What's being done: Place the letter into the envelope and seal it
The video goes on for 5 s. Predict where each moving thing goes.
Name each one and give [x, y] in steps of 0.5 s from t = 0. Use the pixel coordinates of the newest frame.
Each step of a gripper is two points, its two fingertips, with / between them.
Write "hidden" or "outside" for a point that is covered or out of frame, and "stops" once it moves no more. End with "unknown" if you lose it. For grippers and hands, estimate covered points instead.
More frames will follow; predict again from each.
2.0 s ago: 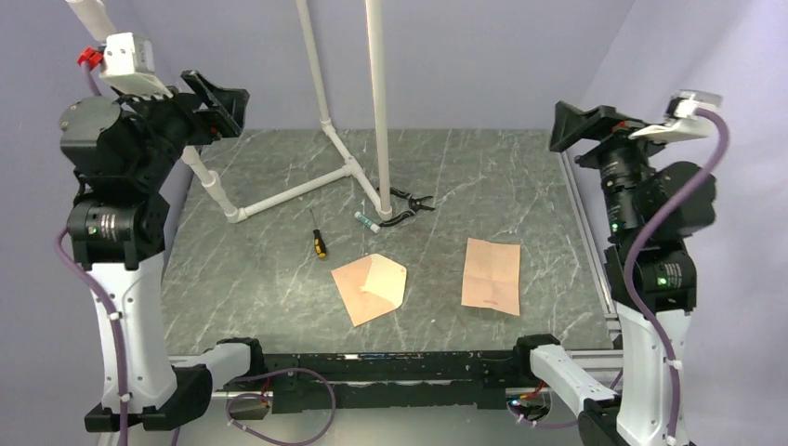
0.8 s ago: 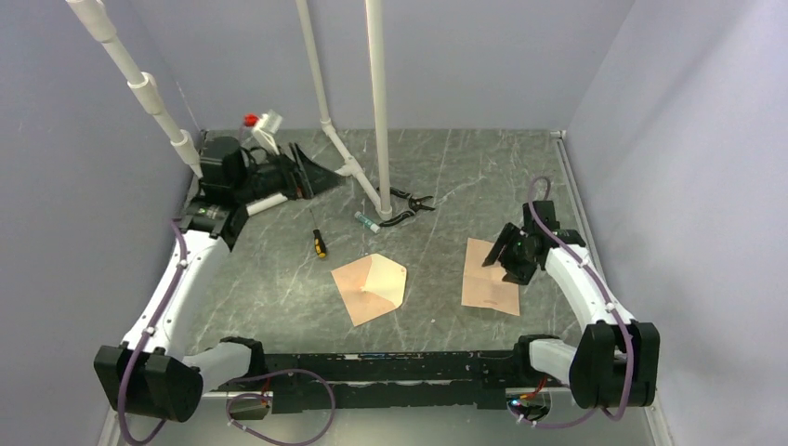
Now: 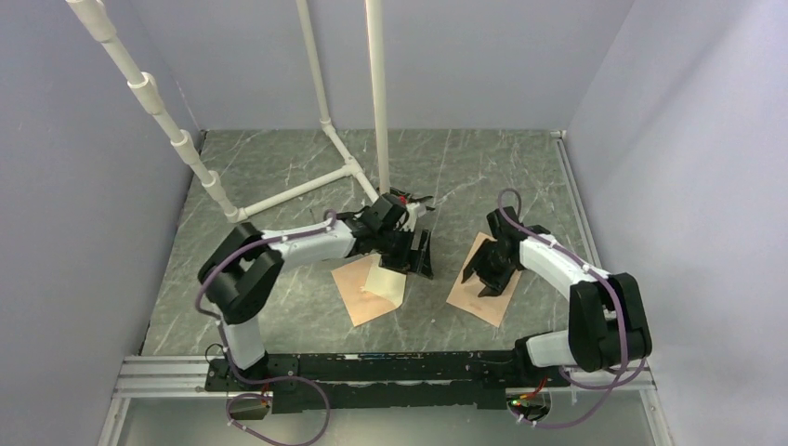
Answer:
tan paper letter: [485, 280] [485, 280] [485, 280] [484, 279] [479, 274] [477, 272] [459, 258] [451, 217] [460, 190] [457, 181] [453, 177]
robot's left gripper: [406, 271]/[431, 276] [428, 264]/[453, 270] [436, 271]/[458, 279] [440, 282]/[463, 285] [439, 286]/[460, 286] [443, 290]/[443, 289] [438, 279]/[438, 279] [422, 243]/[422, 243] [422, 223]/[422, 223] [421, 207]/[419, 216] [406, 175]/[410, 184]
robot's right gripper: [465, 281]/[480, 294] [482, 263]/[508, 279] [484, 282]/[510, 298] [485, 282]/[509, 298] [481, 280]/[498, 295] [480, 277]/[496, 293] [487, 240]/[508, 259] [475, 195]/[493, 209] [476, 175]/[482, 182] [483, 160]/[483, 160] [485, 156]/[485, 156]

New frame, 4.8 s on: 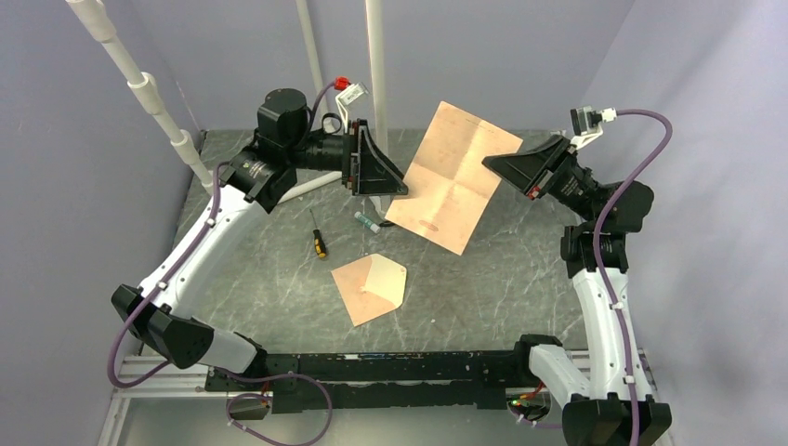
tan paper letter: [453, 177] [454, 175] [456, 173] [445, 182] [422, 182] [417, 176] [411, 169] [409, 164] [416, 157] [409, 147] [407, 152]
robot's left gripper: [404, 177]/[408, 189] [412, 184]/[411, 189] [415, 181]/[415, 183] [414, 176]/[414, 176] [406, 168]/[406, 168] [403, 171]/[403, 172] [402, 158]/[402, 158] [403, 156]/[403, 156] [378, 147]/[390, 152] [385, 148]/[394, 156] [394, 160]/[394, 160]
robot's right gripper: [485, 157]/[485, 157] [486, 153]/[486, 153] [486, 151]/[486, 151] [485, 164]/[486, 154] [480, 176]/[485, 159] [456, 171]/[469, 163] [427, 164]/[438, 166] [418, 151]/[419, 152] [424, 144]/[424, 145] [419, 132]/[419, 132] [412, 141]/[414, 140]

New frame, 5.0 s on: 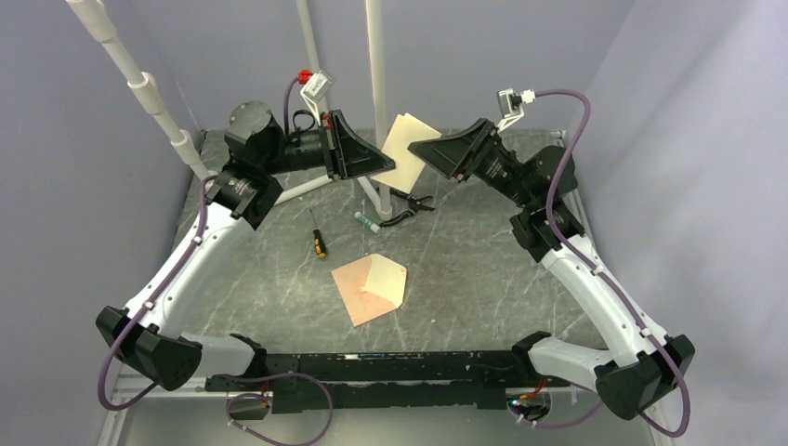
tan paper letter: [406, 153] [390, 192] [392, 197] [411, 140] [418, 124] [417, 155] [401, 204] [401, 212] [398, 242] [394, 259] [386, 271]
robot's left gripper: [394, 162]/[394, 162] [376, 194]/[376, 195] [380, 200]/[378, 207] [391, 153]/[393, 162] [403, 132]/[402, 129] [402, 160]/[402, 161] [384, 205]/[384, 206] [384, 202]/[384, 209] [331, 227]/[361, 231] [323, 282]/[340, 277] [332, 290]/[336, 289]
robot's right gripper: [411, 143]/[415, 141] [405, 182]/[409, 165] [399, 185]/[399, 185] [427, 135]/[427, 135] [432, 116]/[432, 116] [425, 146]/[438, 143] [399, 199]/[406, 183] [401, 205]/[401, 205] [408, 229]/[408, 229] [396, 255]/[396, 255] [393, 268]/[393, 268]

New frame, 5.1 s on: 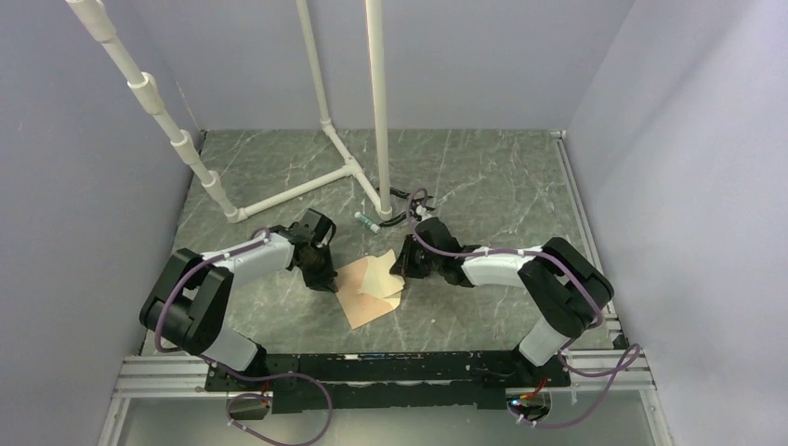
tan envelope: [368, 291] [370, 292] [373, 293] [374, 293] [374, 293] [381, 293] stops
robot's left gripper: [333, 290]/[335, 290] [336, 291]/[337, 290] [339, 291]/[341, 290] [332, 294]/[335, 292] [337, 295]/[342, 292] [349, 295]/[352, 293] [349, 288]/[354, 286] [309, 264]/[337, 252] [311, 241]/[331, 233] [340, 223]/[361, 213] [347, 223]/[365, 217]
robot's right gripper: [391, 271]/[391, 271] [384, 278]/[385, 278] [374, 282]/[375, 282] [375, 276]/[392, 277] [375, 279]/[391, 279] [367, 284]/[383, 284] [373, 279]/[391, 279] [383, 258]/[402, 258] [396, 256]/[415, 256] [409, 251]/[427, 251] [421, 248]/[438, 249]

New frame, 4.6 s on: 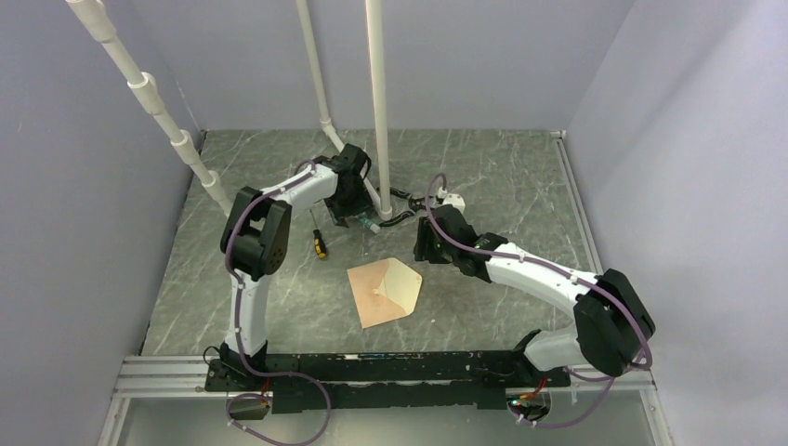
green and white glue stick: [367, 222] [361, 231] [357, 237] [359, 231] [359, 228] [364, 222] [368, 223] [367, 231] [371, 232] [375, 225] [380, 196]
small translucent glue cap: [374, 228] [367, 239] [361, 246] [362, 241] [363, 238] [371, 231] hidden hidden hidden [387, 225] [391, 198]
robot's left gripper: [345, 225]/[366, 216] [349, 225]/[363, 220] [351, 232]/[353, 231] [354, 219]/[356, 218] [356, 221]/[358, 220] [350, 218]/[376, 205] [372, 215]/[380, 211] [368, 226]/[372, 225] [366, 230]/[370, 230] [366, 228]/[369, 228] [372, 191]/[374, 191]
robot's right gripper: [416, 250]/[434, 250] [421, 248]/[438, 250] [407, 251]/[428, 250] [364, 238]/[387, 235] [358, 241]/[368, 240] [375, 238]/[378, 237] [373, 230]/[376, 226] [372, 238]/[374, 234] [374, 240]/[375, 235] [374, 239]/[378, 227] [392, 188]/[397, 188]

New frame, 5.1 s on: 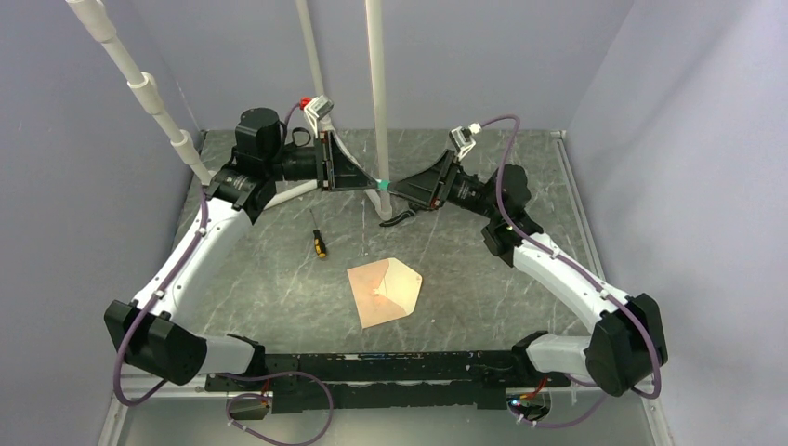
green and white glue stick: [382, 186] [384, 182] [383, 183] [383, 184] [374, 173] [362, 164] [360, 179] [365, 211] [363, 219] [363, 218] [370, 219]
small translucent glue cap: [393, 187] [396, 186] [396, 188] [395, 189] [407, 182] [419, 171] [422, 161] hidden [439, 244] stops
robot's left gripper: [375, 184]/[376, 183] [375, 180]/[376, 177] [374, 182]/[375, 180] [374, 182]/[375, 180] [374, 180]/[375, 177] [346, 158]/[345, 155] [347, 178]/[350, 176] [358, 216]/[363, 215] [353, 216]/[359, 216] [352, 214]/[357, 214] [359, 214]/[364, 214]
robot's right gripper: [388, 184]/[390, 188] [391, 175]/[390, 178] [390, 179]/[389, 181] [390, 181]/[388, 184] [394, 180]/[393, 181] [422, 170]/[420, 170] [427, 184]/[432, 186] [436, 236]/[442, 235] [436, 249]/[442, 248] [427, 247]/[449, 244] [404, 223]/[427, 211]

